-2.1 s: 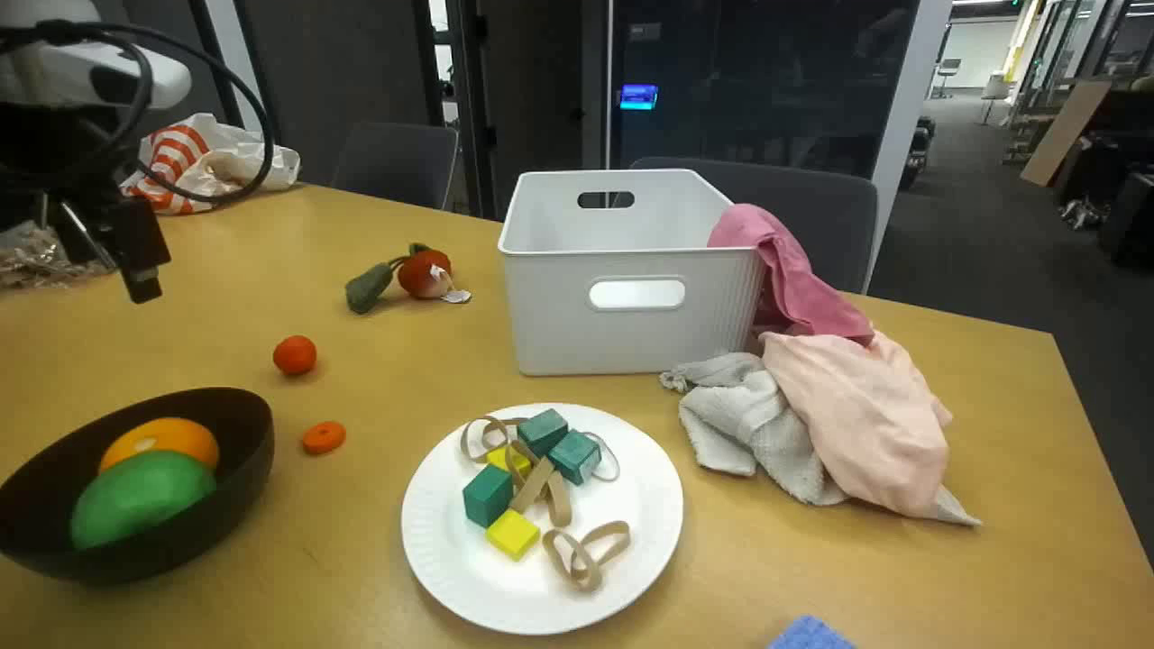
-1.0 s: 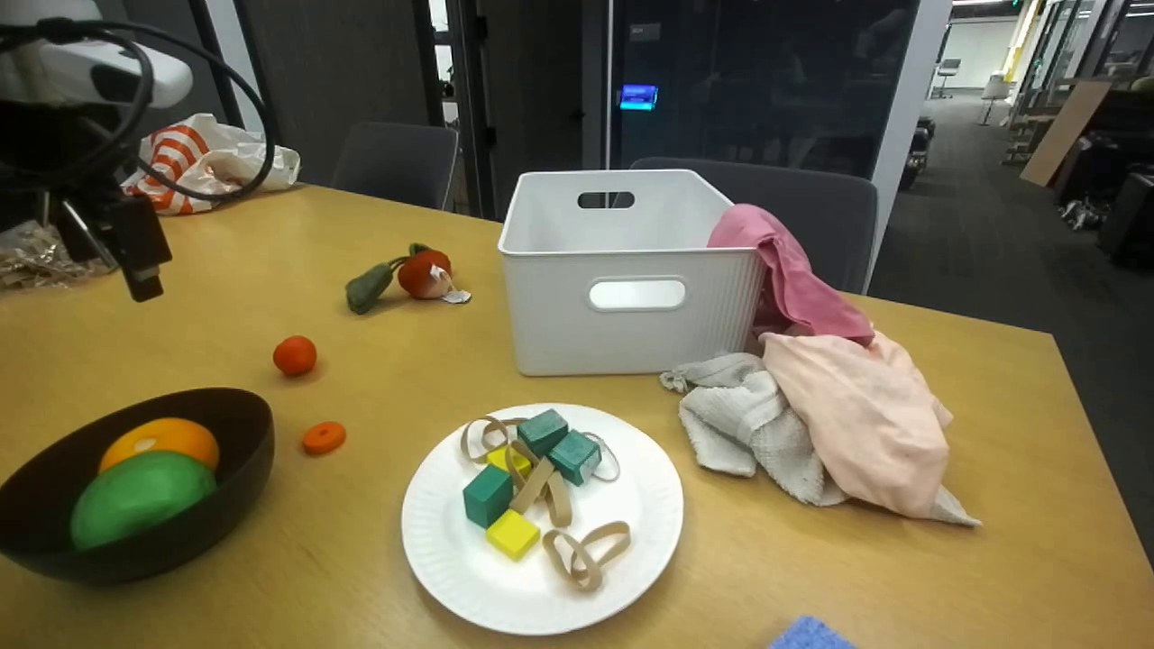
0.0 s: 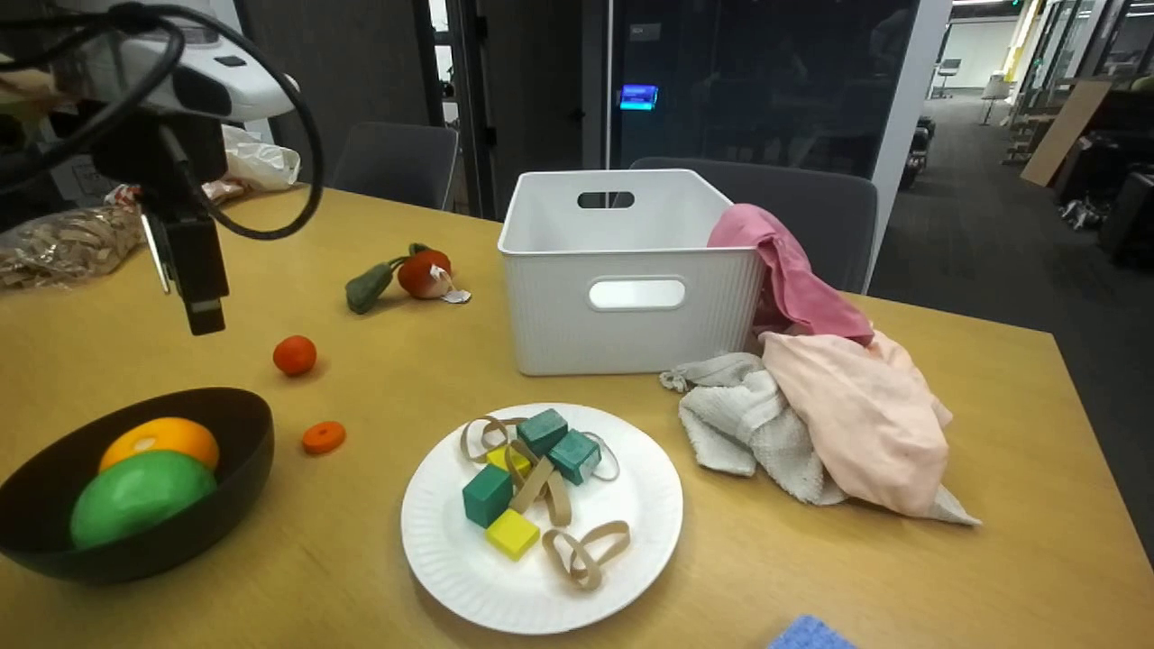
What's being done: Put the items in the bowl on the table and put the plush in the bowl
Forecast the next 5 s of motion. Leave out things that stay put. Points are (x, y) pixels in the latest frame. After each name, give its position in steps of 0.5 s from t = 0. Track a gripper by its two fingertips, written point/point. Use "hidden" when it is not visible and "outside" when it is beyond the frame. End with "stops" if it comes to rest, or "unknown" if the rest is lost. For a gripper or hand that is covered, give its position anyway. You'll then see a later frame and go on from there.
black bowl: (133, 485) (133, 485) (164, 478) (197, 470) (281, 458) (336, 393) (323, 366) stops
green toy mango: (142, 501) (142, 501) (166, 490) (192, 478) (305, 469) (362, 413) (352, 380) (346, 371) stops
toy orange: (159, 462) (159, 462) (174, 452) (191, 441) (227, 469) (290, 407) (279, 386) stops
gripper: (210, 331)/(186, 283) (178, 372)/(180, 321) (220, 399)/(232, 344) (262, 465)/(284, 407) (325, 444)/(333, 418) (366, 370)/(366, 369) (338, 346)/(338, 343) (328, 356)/(317, 333) (358, 327)/(333, 289) (325, 310)/(306, 263) (300, 331)/(285, 283)

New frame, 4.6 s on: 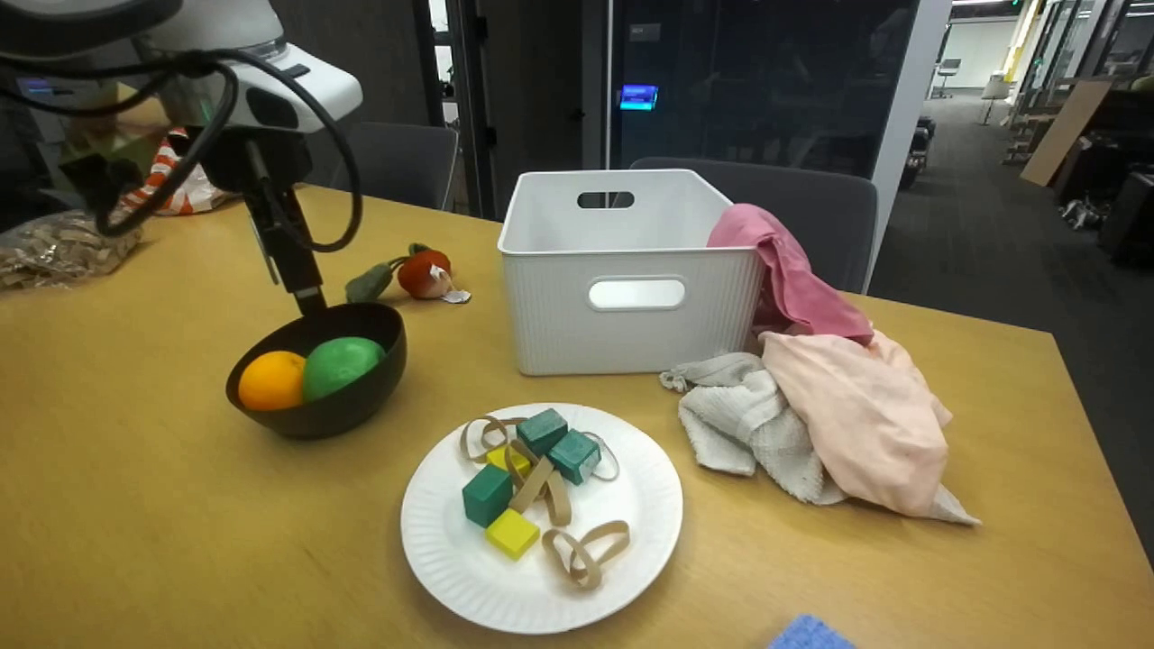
green toy mango: (344, 370) (348, 370) (352, 370) (356, 366) (367, 318) (306, 244) (225, 241) (216, 269) (233, 301) (251, 331) (256, 329)
toy orange: (274, 386) (277, 384) (280, 382) (285, 380) (306, 382) stops
gripper: (315, 311)/(298, 263) (301, 341)/(286, 293) (326, 381)/(311, 335) (363, 394)/(347, 359) (375, 357)/(358, 323) (327, 252)/(296, 223) (236, 247)/(185, 227) (237, 292)/(177, 274) (293, 295)/(245, 263) (364, 336)/(327, 302) (309, 345)/(270, 315)

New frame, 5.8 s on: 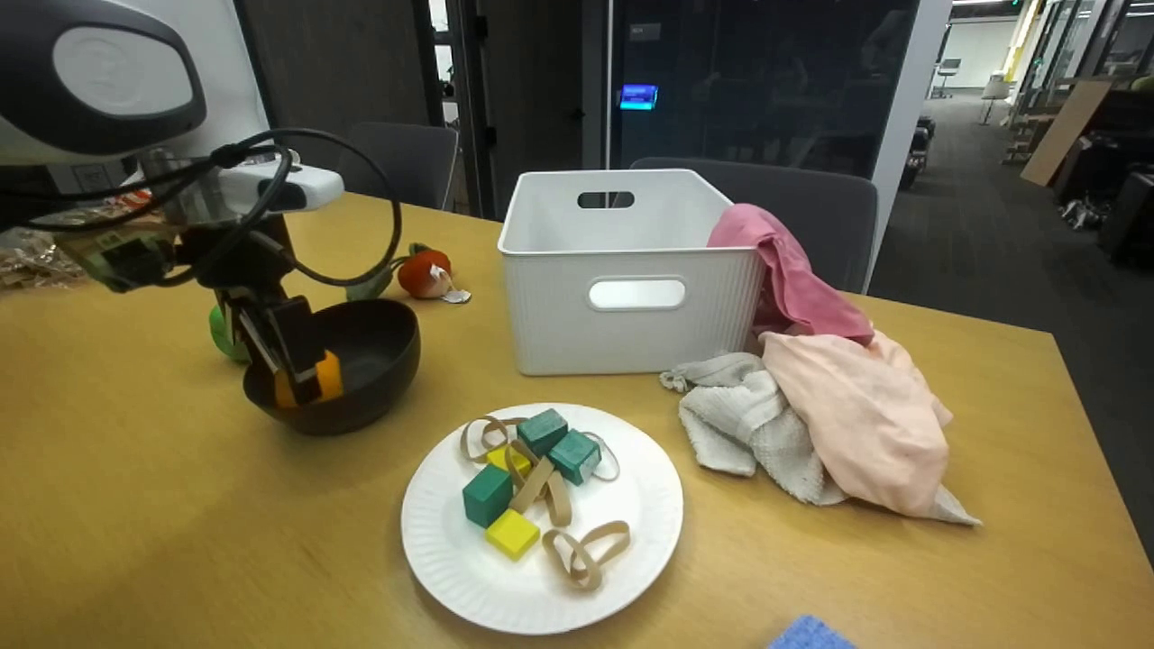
green toy mango: (247, 330) (242, 332) (235, 325) (240, 324) (251, 328) (207, 327) (130, 332) hidden hidden hidden hidden
toy orange: (308, 380) (315, 379) (338, 351) (333, 280) (290, 243) (340, 292) (421, 299) (458, 307) (464, 325) (470, 343) (487, 365)
gripper: (309, 400)/(269, 374) (337, 395)/(300, 374) (355, 377)/(321, 357) (361, 280)/(324, 265) (310, 242)/(265, 235) (300, 253)/(244, 243) (297, 271)/(242, 256) (303, 248)/(248, 238) (297, 252)/(241, 242) (342, 229)/(291, 222) (365, 238)/(319, 231)

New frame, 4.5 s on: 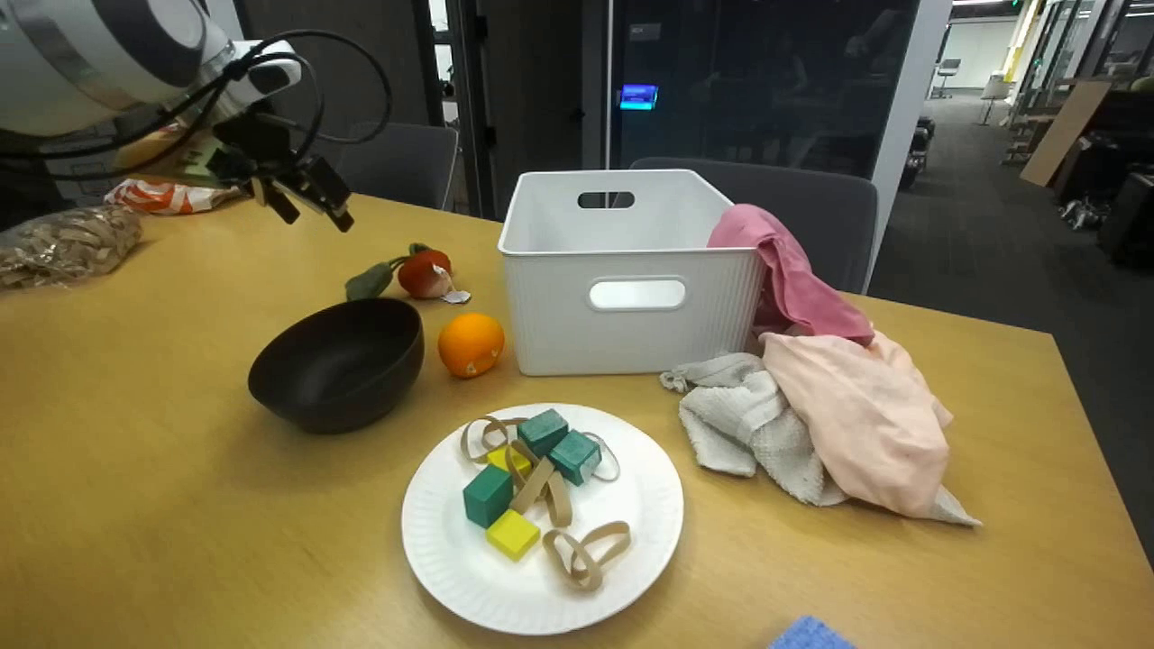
toy orange: (471, 344) (485, 366) (460, 372) stops
red plush with green leaves: (406, 276) (406, 276) (406, 276) (406, 276) (406, 276) (402, 276) (398, 272) (405, 247) (397, 237) (351, 238) (321, 265)
gripper: (346, 227)/(296, 221) (364, 240)/(318, 232) (365, 265)/(326, 251) (380, 269)/(344, 258) (379, 279)/(345, 269) (390, 291)/(368, 284) (383, 284)/(379, 282) (390, 246)/(387, 245) (389, 233)/(386, 230) (342, 225)/(339, 221) (273, 243)/(269, 237)

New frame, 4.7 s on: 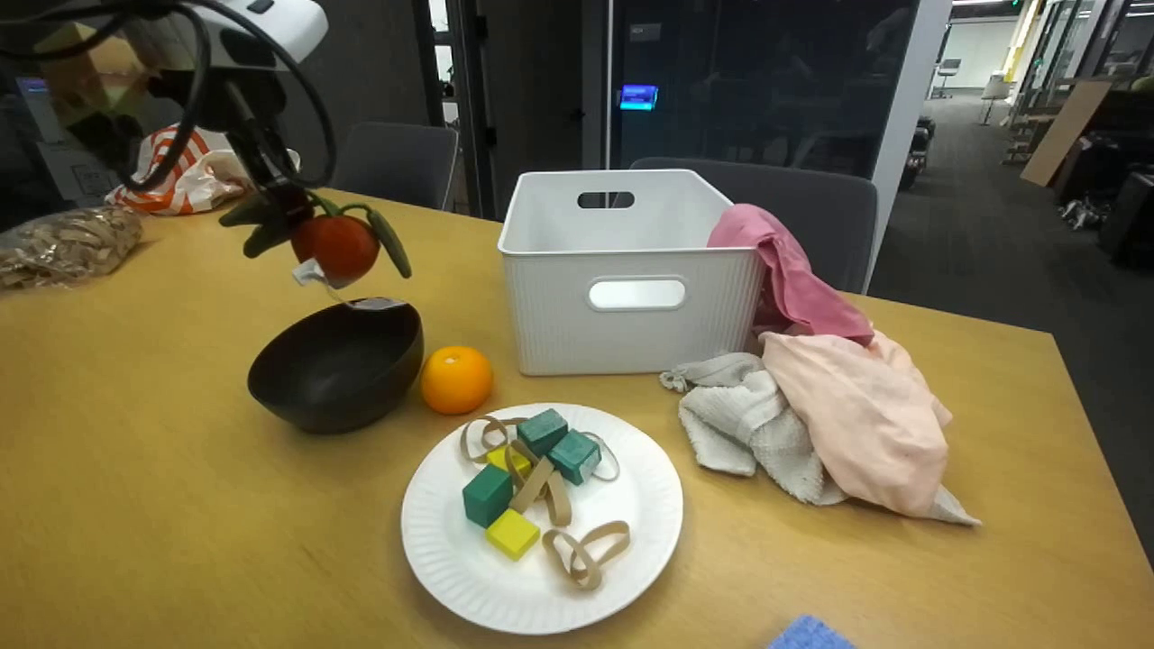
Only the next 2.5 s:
red plush with green leaves: (319, 240) (322, 287) (324, 329) stops
gripper: (302, 225)/(299, 220) (279, 280)/(275, 274) (299, 316)/(295, 306) (327, 326)/(307, 287) (329, 322)/(305, 278) unknown

